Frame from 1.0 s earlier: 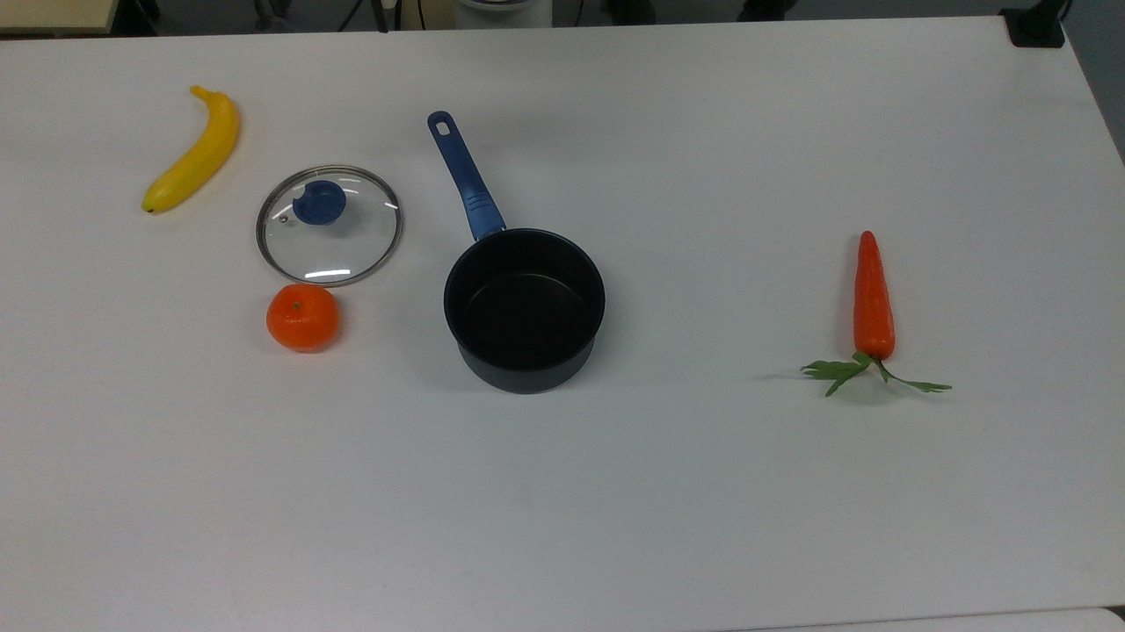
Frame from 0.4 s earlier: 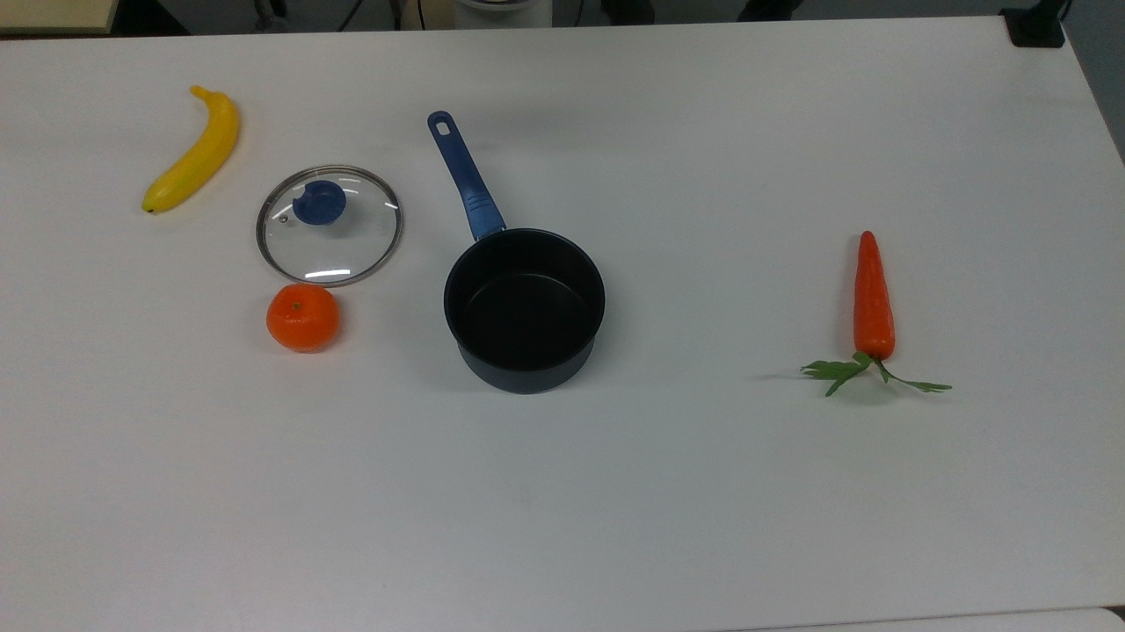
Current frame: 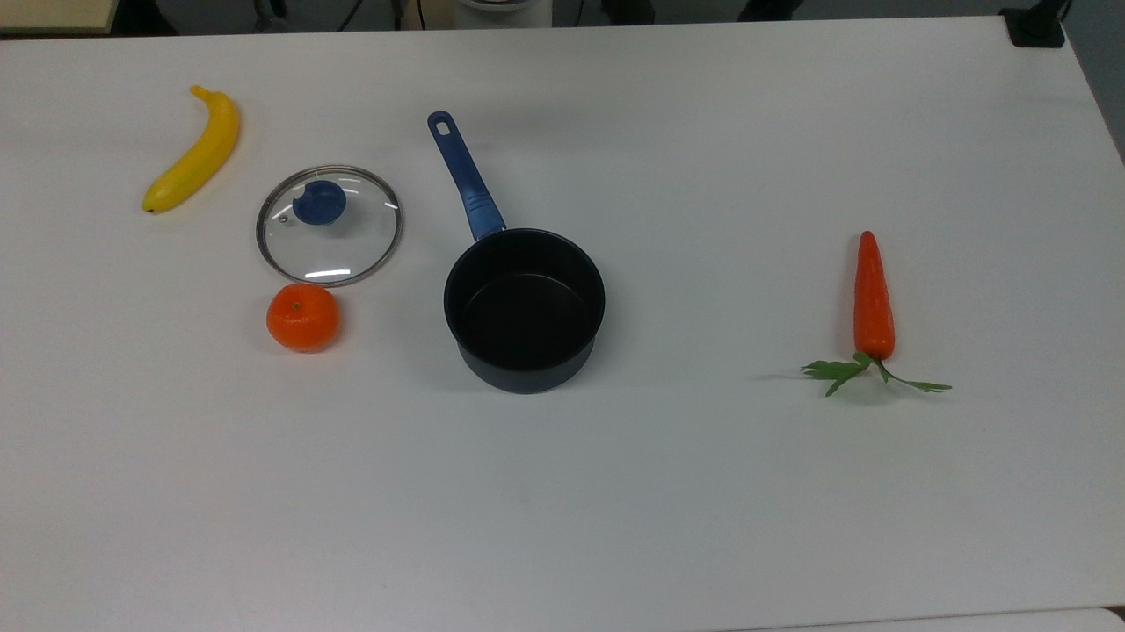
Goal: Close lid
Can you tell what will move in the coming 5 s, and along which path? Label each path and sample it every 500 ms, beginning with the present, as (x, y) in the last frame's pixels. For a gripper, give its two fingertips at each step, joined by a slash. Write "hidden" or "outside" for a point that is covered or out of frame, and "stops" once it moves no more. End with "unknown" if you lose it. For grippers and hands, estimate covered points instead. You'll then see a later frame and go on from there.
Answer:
gripper: outside/(397, 10) outside/(397, 11) outside/(396, 15) (287, 2)/(377, 24) (194, 46)/(268, 78) (239, 138)/(304, 170) (257, 158)/(318, 188) (268, 184)/(327, 214) (280, 190)/(339, 220) (290, 192)/(342, 218) (297, 196)/(337, 216)

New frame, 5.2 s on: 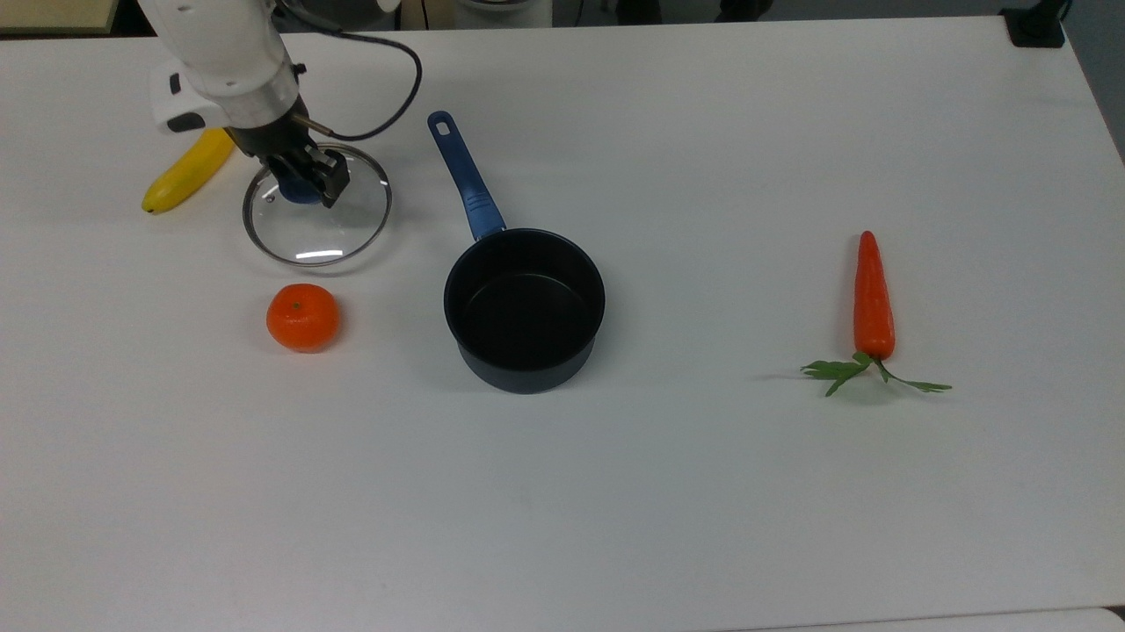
glass lid with blue knob: (316, 204) (301, 187) (410, 211) (500, 258) (525, 281) (525, 288) (523, 291) stops
gripper: (290, 179)/(330, 199) (269, 155)/(311, 178) (382, 178)/(429, 199) (490, 226)/(538, 249) (502, 253)/(548, 278) (502, 259)/(547, 284) (501, 262)/(546, 288) (495, 267)/(540, 293) (474, 256)/(544, 297) (393, 116)/(481, 142) (285, 22)/(375, 37)

